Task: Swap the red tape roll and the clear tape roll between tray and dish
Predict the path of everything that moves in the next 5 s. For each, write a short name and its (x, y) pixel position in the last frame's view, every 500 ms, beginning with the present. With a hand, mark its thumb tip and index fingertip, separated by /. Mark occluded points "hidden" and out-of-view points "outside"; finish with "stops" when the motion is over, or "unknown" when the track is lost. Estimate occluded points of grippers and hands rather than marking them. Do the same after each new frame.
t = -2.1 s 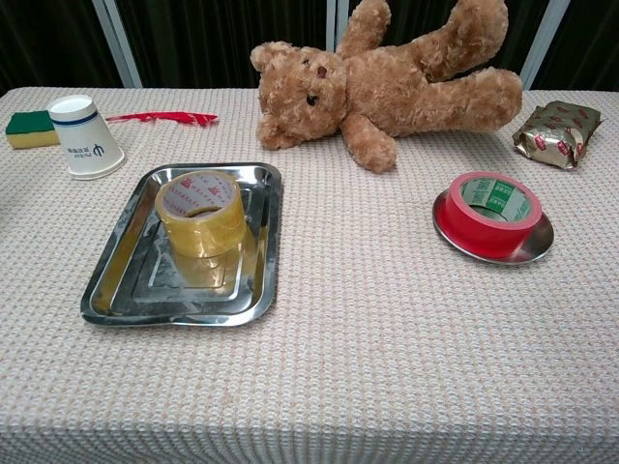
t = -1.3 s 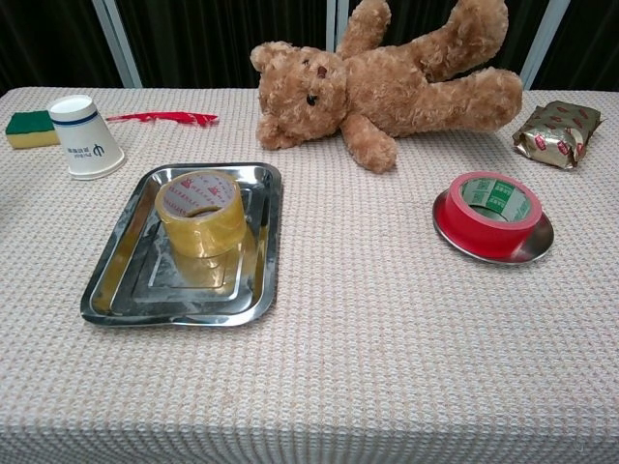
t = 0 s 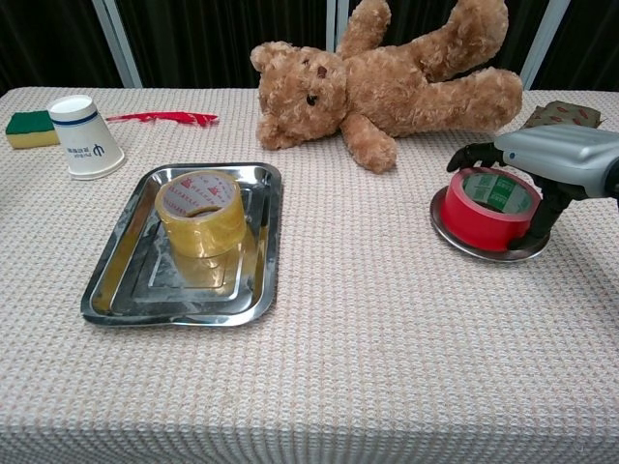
red tape roll: (489, 210) (432, 180) (356, 239) (340, 254) stops
clear yellowish tape roll: (201, 214) (201, 214) (201, 214) (201, 214) (201, 214) (201, 214) (201, 213) (214, 200) (278, 159) (331, 172) (346, 179)
left robot hand: outside outside outside outside (35, 212)/(77, 91) (162, 232)/(229, 138) (183, 248)/(250, 169) (199, 230)/(257, 169) (262, 189)/(321, 131) (315, 190)/(372, 122) (303, 209)/(377, 125)
right robot hand: (509, 246)/(449, 170) (456, 222)/(386, 139) (385, 280)/(307, 204) (466, 235)/(391, 121) (588, 158)/(538, 21) outside outside outside outside outside outside

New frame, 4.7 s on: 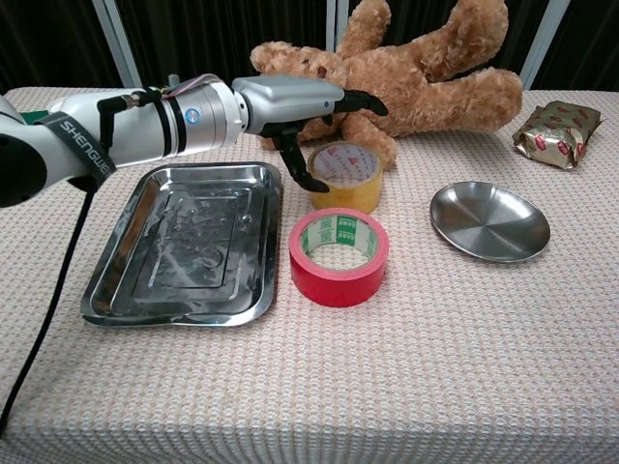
red tape roll: (339, 257) (339, 257) (339, 257) (339, 257) (341, 254) (306, 235) (219, 210) (171, 213) stops
clear yellowish tape roll: (345, 178) (346, 180) (346, 181) (346, 181) (346, 181) (346, 181) (346, 181) (346, 181) (346, 181) (346, 181) (355, 170)
left robot hand: (327, 189)/(386, 113) (287, 223)/(371, 133) (278, 276)/(389, 200) (297, 287)/(409, 230) (305, 284)/(406, 240) (273, 267)/(363, 225) (191, 244)/(277, 188) (124, 233)/(204, 152) (90, 214)/(163, 111) outside outside
right robot hand: outside outside outside outside outside outside outside outside outside (422, 195)/(351, 105) (379, 194)/(315, 113)

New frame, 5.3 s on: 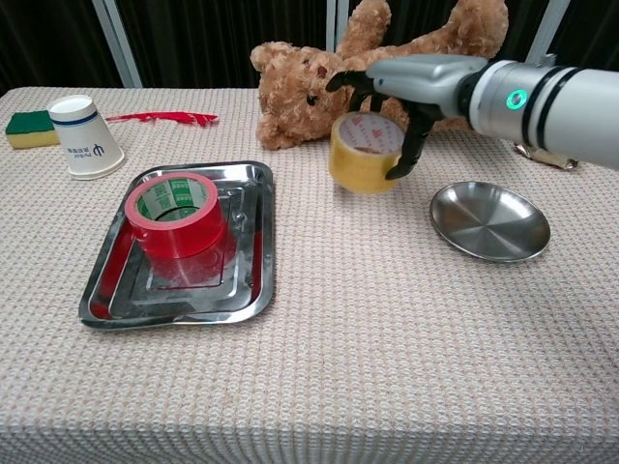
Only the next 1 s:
clear yellowish tape roll: (368, 153) (476, 162) (497, 198)
right robot hand: (387, 177)/(327, 89) (497, 191)/(435, 91) (529, 225)/(463, 126)

